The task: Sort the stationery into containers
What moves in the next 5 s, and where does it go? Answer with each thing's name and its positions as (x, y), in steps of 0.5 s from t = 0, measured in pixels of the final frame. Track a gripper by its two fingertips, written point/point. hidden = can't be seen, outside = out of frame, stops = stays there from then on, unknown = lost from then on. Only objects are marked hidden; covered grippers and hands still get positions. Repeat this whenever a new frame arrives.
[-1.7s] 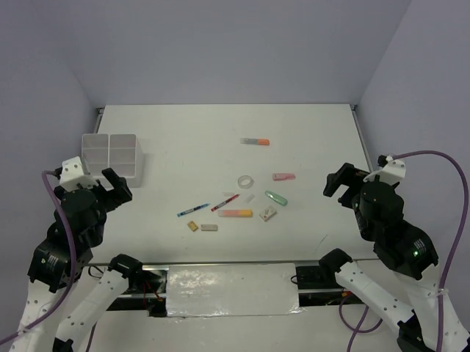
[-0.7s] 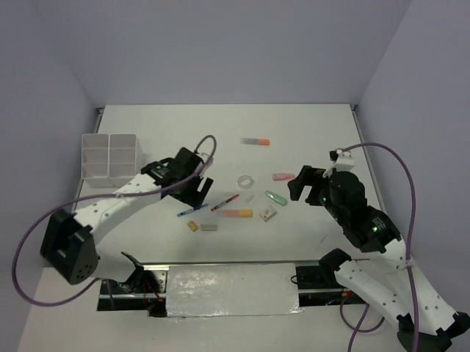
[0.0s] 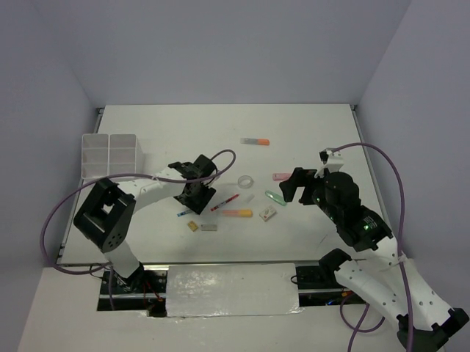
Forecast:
blue pen: (193, 210) (193, 208) (192, 208) hidden (173, 182) (176, 184) (178, 185) (182, 187) (197, 194) (217, 204) (219, 204)
clear pen cap: (249, 198) (249, 198) (249, 198) (249, 198) hidden hidden hidden hidden (236, 171) (229, 152) (218, 161)
robot's left gripper: (183, 203)/(198, 213) (187, 207)/(193, 211) (186, 205)/(189, 206) (168, 172)/(171, 173) (173, 186)/(176, 186) (177, 188)/(180, 189) (178, 189)/(181, 190) (179, 189)/(182, 190) (201, 199)/(203, 201) (218, 207)/(218, 209) (219, 208)/(220, 210)
robot's right gripper: (280, 182)/(305, 182) (281, 182)/(306, 181) (279, 181)/(303, 181) (254, 181)/(277, 188) (243, 189)/(257, 195) (244, 195)/(257, 201) (248, 196)/(256, 200) (254, 194)/(254, 194) (250, 165)/(250, 165) (230, 151)/(230, 151) (218, 161)/(218, 161)

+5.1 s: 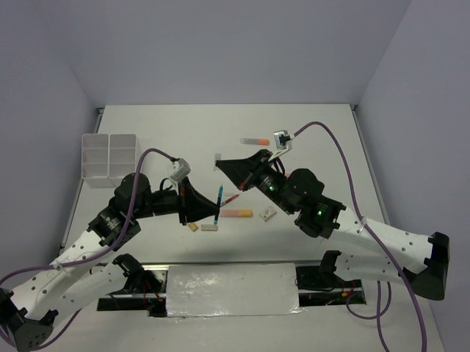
blue pen: (218, 204) (218, 202) (219, 199) (219, 198) (218, 196) (216, 196) (213, 197) (210, 197) (208, 198) (206, 200) (205, 202)
clear pen cap: (217, 161) (221, 164) (223, 165) (220, 168) (219, 170) (216, 172) (213, 175) (210, 176) (208, 178) (207, 180) (205, 183)
robot's left gripper: (219, 208)/(219, 210) (218, 204)/(218, 206) (219, 202)/(220, 204) (219, 202)/(220, 204) (218, 200)/(219, 202) (217, 200)/(218, 201) (213, 199)/(214, 201) (208, 199)/(210, 201) (207, 200)/(209, 202) (207, 203)/(208, 205) (205, 205)/(206, 207)
robot's right gripper: (218, 161)/(218, 161) (220, 168)/(220, 168) (224, 164)/(224, 164) (221, 166)/(221, 166) (220, 168)/(220, 168) (217, 173)/(217, 173) (213, 174)/(213, 174) (211, 176)/(211, 176) (209, 177)/(209, 177) (208, 181)/(208, 181) (206, 185)/(206, 185)

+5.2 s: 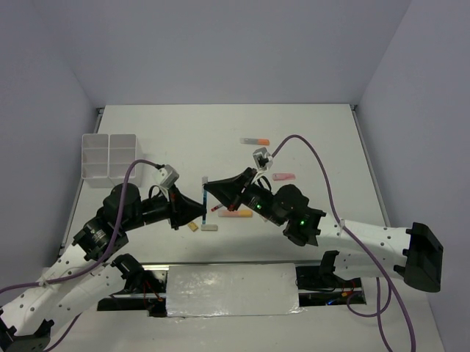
blue pen: (204, 203) (202, 195) (187, 165) hidden hidden hidden hidden hidden hidden hidden hidden
clear pen cap: (205, 184) (201, 176) (181, 149) hidden hidden hidden hidden hidden hidden hidden hidden
robot's left gripper: (204, 206)/(206, 208) (203, 195)/(205, 196) (192, 172)/(194, 173) (127, 146)/(129, 144) (90, 116)/(92, 114) (82, 126)/(84, 124) (91, 136)/(93, 134) (90, 140)/(95, 136) (81, 138)/(100, 121) (146, 113)/(173, 108) (206, 182)/(224, 190)
robot's right gripper: (205, 185)/(205, 185) (199, 205)/(205, 198) (223, 195)/(235, 182) (237, 208)/(249, 195) (242, 213)/(253, 198) (243, 214)/(258, 195) (242, 213)/(257, 195) (242, 213)/(258, 195) (241, 212)/(257, 194) (261, 188)/(281, 182) (260, 195)/(280, 187)

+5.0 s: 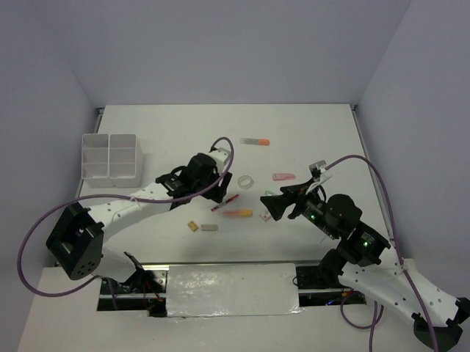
red pen: (225, 202) (225, 202) (225, 202) (225, 202) (225, 202) (226, 201) (224, 183) (183, 169) (165, 170) (167, 176) (168, 183)
robot's left gripper: (208, 183)/(225, 192) (219, 190)/(230, 199) (219, 196)/(230, 204) (220, 199)/(229, 206) (222, 201)/(227, 205) (225, 202)/(227, 204) (228, 188)/(231, 189) (171, 164)/(175, 164) (158, 183)/(162, 184) (163, 184)/(167, 185) (167, 185)/(171, 186)
robot's right gripper: (260, 196)/(280, 187) (261, 199)/(280, 191) (262, 200)/(281, 192) (261, 201)/(280, 193) (261, 202)/(280, 193) (261, 201)/(280, 193) (265, 195)/(285, 190) (255, 179)/(278, 188) (226, 177)/(243, 187) (220, 185)/(235, 194) (224, 188)/(236, 196)

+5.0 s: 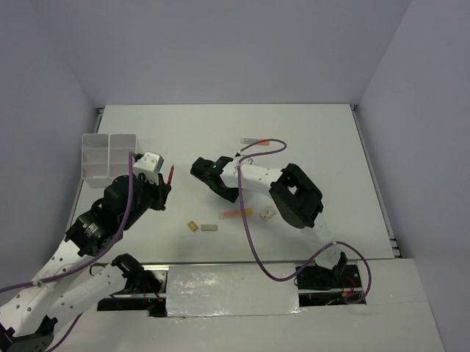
red pen: (168, 183) (169, 183) (173, 185) (190, 194) (213, 203) (219, 201) (219, 199) stops
clear pen cap: hidden hidden hidden hidden (241, 153) (230, 158) (223, 164) stops
robot's left gripper: (167, 185)/(171, 186) (168, 185)/(171, 186) (169, 186)/(172, 187) (190, 192)/(192, 193) (215, 203)/(216, 205) (221, 203)/(221, 205) (219, 200)/(219, 202) stops
robot's right gripper: (224, 188)/(236, 196) (229, 191)/(236, 196) (234, 193)/(235, 193) (236, 166)/(237, 166) (248, 151)/(248, 151) (229, 159)/(229, 159) (224, 164)/(224, 164) stops

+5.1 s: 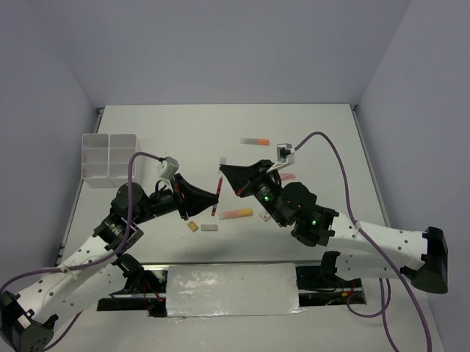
clear pen cap: (221, 165) (220, 166) (221, 166) (219, 168) (219, 169) (218, 167) (216, 168) (214, 169) (212, 171) (211, 173) (210, 175)
robot's left gripper: (217, 197)/(218, 199) (215, 196)/(217, 198) (215, 195)/(216, 197) (214, 195)/(216, 197) (214, 192)/(215, 194) (215, 189)/(216, 191) (211, 190)/(212, 192) (210, 190)/(211, 192) (209, 191)/(210, 193) stops
robot's right gripper: (223, 165)/(223, 165) (222, 166)/(222, 166) (223, 166)/(223, 166) (221, 168)/(221, 168) (220, 170)/(220, 170) (220, 167)/(220, 167) (216, 168)/(216, 168) (215, 170)/(215, 170) (212, 172)/(212, 172) (211, 176)/(211, 176) (210, 177)/(211, 177)

